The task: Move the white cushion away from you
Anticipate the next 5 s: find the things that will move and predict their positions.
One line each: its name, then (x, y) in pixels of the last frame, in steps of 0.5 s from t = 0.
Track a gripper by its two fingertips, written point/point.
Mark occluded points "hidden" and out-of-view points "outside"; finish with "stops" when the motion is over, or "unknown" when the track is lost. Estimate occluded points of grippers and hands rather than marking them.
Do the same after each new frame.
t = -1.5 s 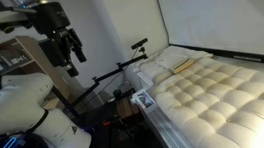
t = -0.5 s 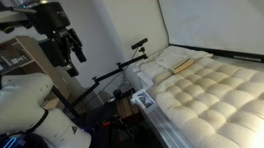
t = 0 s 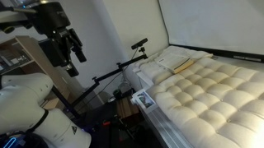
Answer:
gripper: (77, 75)/(84, 62) (90, 71)/(94, 60) (116, 62)/(114, 54) (131, 65)/(128, 56) (131, 64)/(129, 54) (153, 61)/(146, 54) (167, 67)/(159, 59) (181, 74)/(173, 66) (178, 79)/(170, 71) (175, 90)/(168, 81) (186, 95)/(177, 85)

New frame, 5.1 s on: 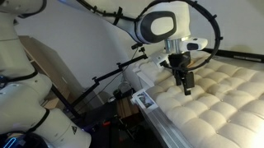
gripper: (188, 95)/(179, 85) (188, 90)/(184, 87) (182, 89)/(181, 88) (186, 91)/(185, 90) (190, 93)/(189, 92) (195, 93)/(194, 92) (204, 87)/(203, 86) (200, 83)/(199, 83) (202, 93)/(200, 92) (205, 94)/(204, 94) (207, 89)/(206, 88)

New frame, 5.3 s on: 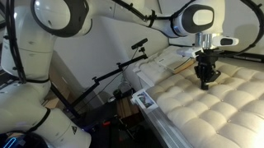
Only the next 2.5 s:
white tufted cushion: (219, 104) (219, 104) (225, 100) (228, 95) (230, 90) (231, 86)
gripper: (206, 90)/(204, 89) (206, 96)/(205, 96) (212, 93)/(211, 92) (226, 87)/(225, 87) (238, 80)/(238, 79) (216, 66)/(216, 65)

